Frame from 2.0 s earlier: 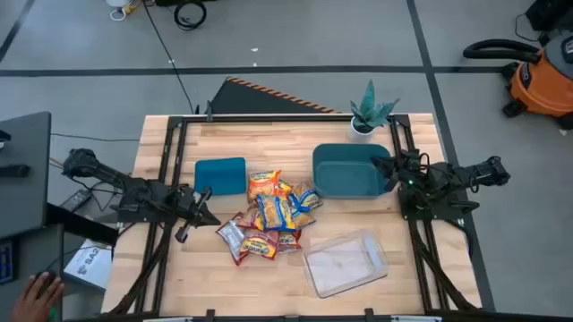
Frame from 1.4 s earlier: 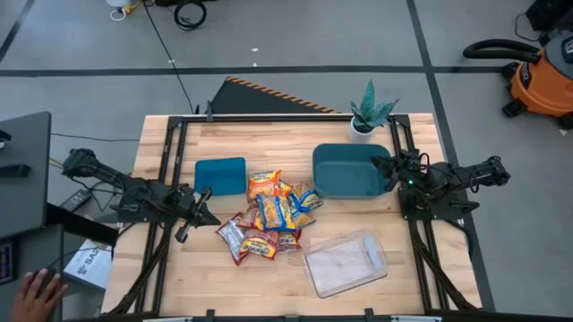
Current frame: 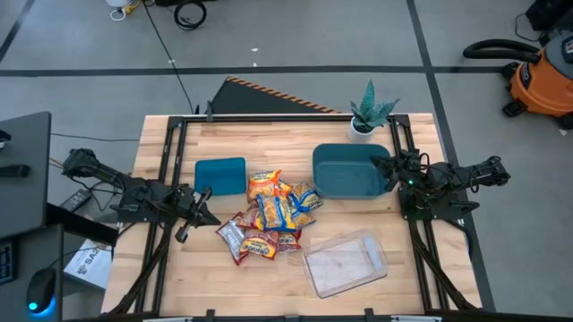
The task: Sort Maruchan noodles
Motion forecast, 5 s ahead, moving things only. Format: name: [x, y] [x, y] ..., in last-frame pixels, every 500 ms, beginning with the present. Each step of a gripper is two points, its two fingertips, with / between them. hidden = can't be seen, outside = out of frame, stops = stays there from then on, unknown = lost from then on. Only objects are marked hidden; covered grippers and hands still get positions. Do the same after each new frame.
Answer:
robot's right gripper: [370, 156]/[371, 156] [370, 156]/[371, 156] [370, 156]/[371, 156] [370, 156]/[371, 156] [382, 140]/[382, 140] [369, 155]/[370, 154] [335, 177]/[335, 176] [308, 200]/[308, 197] [302, 216]/[301, 205] [304, 213]/[303, 208] [300, 205]/[300, 205]

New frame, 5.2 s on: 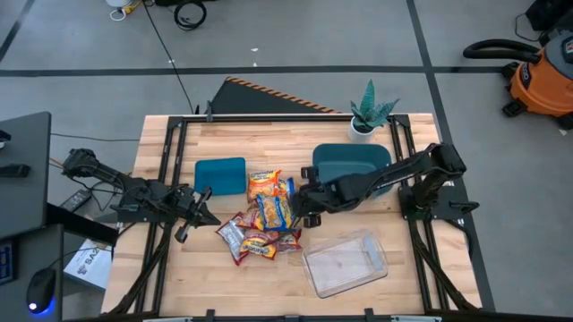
blue noodle packet: [296, 191] [316, 159] [350, 154] [350, 165] [340, 178] [338, 181] [338, 181] [338, 181] [338, 181] [338, 181] hidden
robot's right gripper: [296, 195]/[296, 194] [315, 157]/[315, 157] [356, 153]/[356, 152] [372, 163]/[372, 163] [349, 176]/[351, 172] [315, 191]/[316, 181] [286, 220]/[283, 210] [265, 239]/[261, 229] [263, 227]/[262, 225] [273, 194]/[273, 194] [322, 162]/[322, 162]

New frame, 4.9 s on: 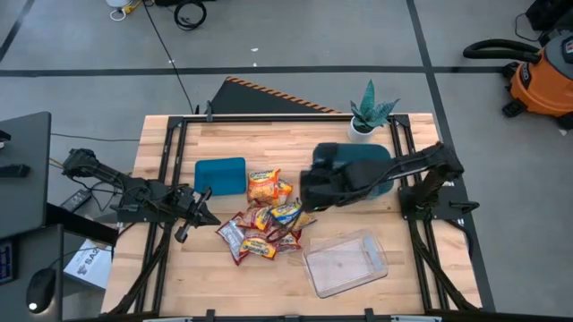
blue noodle packet: [294, 215] [294, 215] [294, 215] [294, 215] [294, 215] [294, 215] [292, 215] [300, 205] [314, 188] [328, 171] [332, 171]
robot's right gripper: [313, 166]/[313, 166] [345, 158]/[345, 157] [362, 164]/[362, 163] [333, 166]/[335, 159] [297, 209]/[297, 201] [280, 232]/[279, 221] [285, 224]/[284, 214] [286, 216]/[286, 215] [296, 193]/[296, 193] [323, 169]/[323, 169] [343, 161]/[343, 161]

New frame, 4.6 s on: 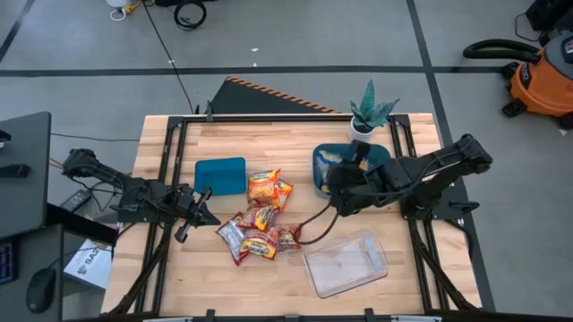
robot's left gripper: [220, 223]/[220, 224] [220, 223]/[220, 224] [220, 223]/[220, 224] [220, 223]/[220, 224] [220, 222]/[219, 223] [215, 213]/[215, 214] [220, 188]/[220, 189] [239, 192]/[239, 195] [241, 213]/[242, 220] [241, 223]/[241, 230] [241, 221]/[241, 227]
robot's right gripper: [331, 164]/[331, 164] [338, 164]/[338, 163] [321, 172]/[322, 168] [314, 180]/[315, 174] [319, 186]/[320, 180] [323, 206]/[323, 200] [330, 192]/[330, 185] [337, 189]/[337, 183] [339, 178]/[340, 171] stops

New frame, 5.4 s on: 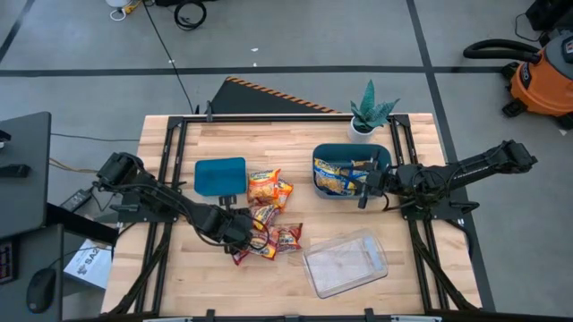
red noodle packet: [261, 216] [270, 218] [295, 225] [326, 235] [345, 245] [345, 252] stops
robot's left gripper: [241, 220]/[242, 224] [263, 210]/[263, 210] [297, 217]/[297, 218] [329, 227]/[329, 227] [352, 237]/[352, 237] [350, 247]/[349, 248] [348, 240]/[344, 248] [337, 221]/[334, 231] [311, 228]/[308, 237] [278, 228]/[277, 237] [252, 225]/[251, 233]
robot's right gripper: [339, 173]/[341, 167] [342, 166]/[344, 160] [352, 152]/[356, 148] [364, 143]/[369, 140] [367, 143]/[372, 139] [366, 143]/[371, 140] [364, 145]/[369, 141] [363, 147]/[367, 142] stops

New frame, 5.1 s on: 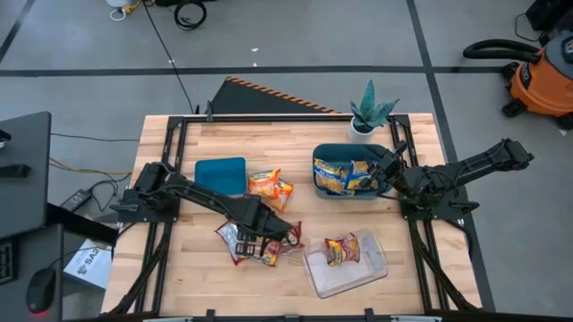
red noodle packet: [261, 247] [262, 249] [264, 250] [265, 254] [265, 255] [267, 256] [285, 250] [304, 245] [313, 250] [322, 255] [332, 257]
robot's left gripper: [250, 222]/[249, 231] [245, 218]/[243, 226] [255, 225]/[251, 232] [253, 231]/[249, 238] [250, 236]/[245, 243] [255, 246]/[253, 250] [266, 248]/[266, 249] [306, 243]/[305, 244] [318, 248]/[318, 249] [329, 250]/[323, 256] [337, 236]/[332, 245]

